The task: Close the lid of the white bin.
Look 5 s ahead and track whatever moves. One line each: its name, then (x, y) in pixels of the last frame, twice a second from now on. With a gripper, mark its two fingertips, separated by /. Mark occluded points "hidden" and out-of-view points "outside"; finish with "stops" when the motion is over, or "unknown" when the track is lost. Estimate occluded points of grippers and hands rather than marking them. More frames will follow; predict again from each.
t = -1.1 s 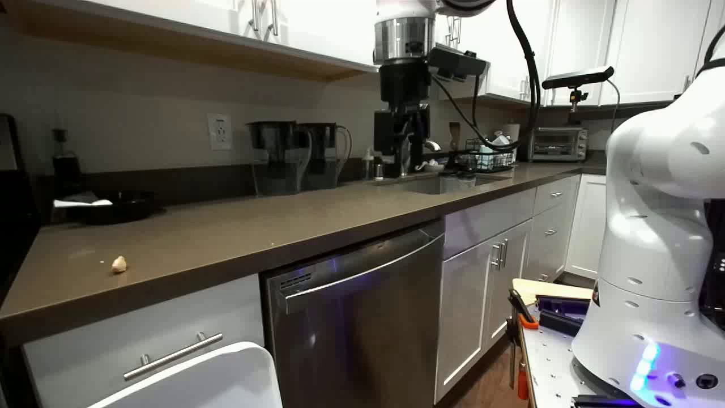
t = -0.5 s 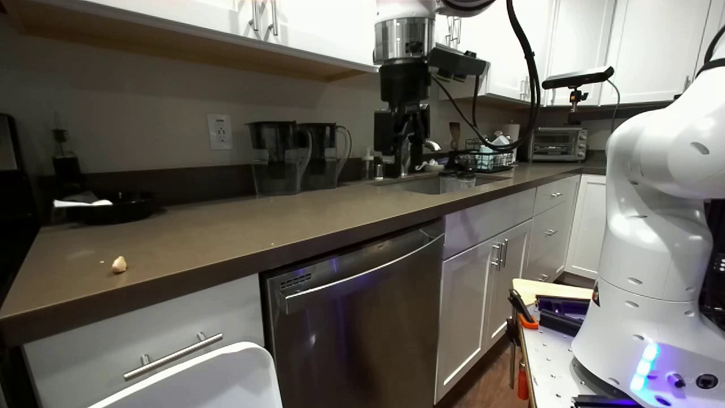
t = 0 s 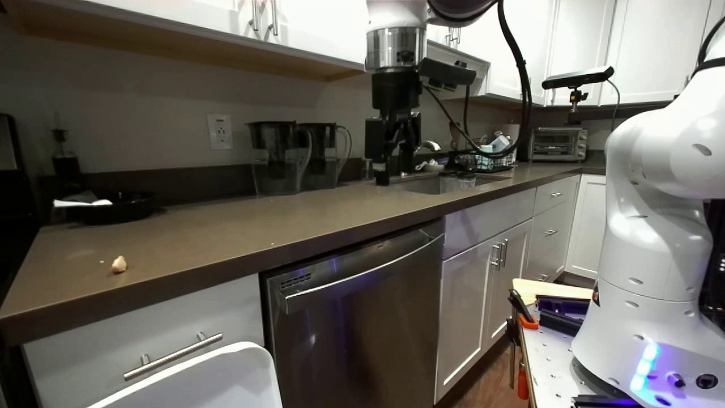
white bin lid: (204, 388) (204, 388) (204, 388) (204, 388) (204, 388) (204, 388) (204, 388) (217, 391) (249, 397) (285, 404) hidden
gripper: (407, 173)/(384, 185) (352, 206)/(325, 221) (295, 234)/(255, 250) (292, 238)/(252, 255) (265, 271)/(219, 302) (225, 293)/(183, 318) (190, 326)/(172, 336) (188, 383)/(179, 389) outside outside outside

